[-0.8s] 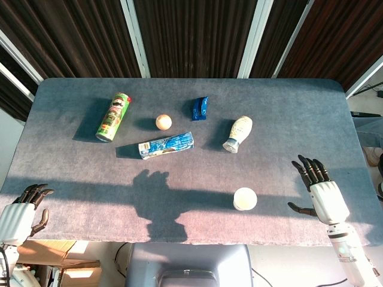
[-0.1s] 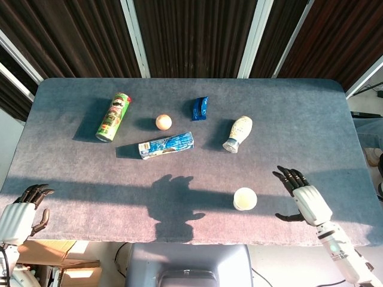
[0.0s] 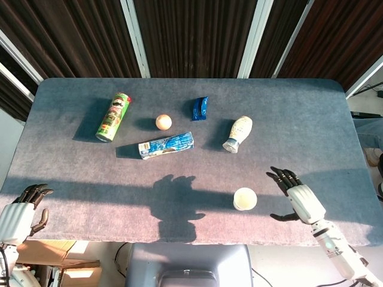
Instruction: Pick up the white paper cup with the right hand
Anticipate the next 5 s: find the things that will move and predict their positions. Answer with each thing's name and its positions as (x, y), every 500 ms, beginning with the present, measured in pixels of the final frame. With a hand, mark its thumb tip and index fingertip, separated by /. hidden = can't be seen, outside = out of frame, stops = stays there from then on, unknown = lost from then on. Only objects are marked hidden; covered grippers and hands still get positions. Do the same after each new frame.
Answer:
white paper cup: (245, 199) (245, 199) (245, 199) (245, 198) (251, 192) (256, 190) (256, 190) (248, 192) (249, 192) (248, 189) (253, 184)
right robot hand: (271, 215)/(266, 173) (250, 215)/(242, 175) (242, 216)/(234, 182) (239, 210)/(234, 187) (248, 202)/(241, 184) (256, 200)/(245, 180) (258, 201)/(245, 178) (260, 202)/(242, 172) (260, 198)/(248, 177) (259, 193)/(249, 175) (267, 185)/(250, 172)

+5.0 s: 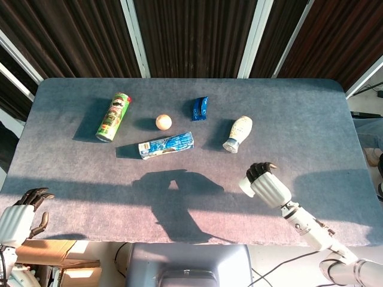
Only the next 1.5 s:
white paper cup: (253, 184) (259, 175) (253, 180) (251, 185)
right robot hand: (267, 185)/(250, 172) (273, 172)/(254, 168) (265, 177)/(244, 170) (273, 183)/(236, 166)

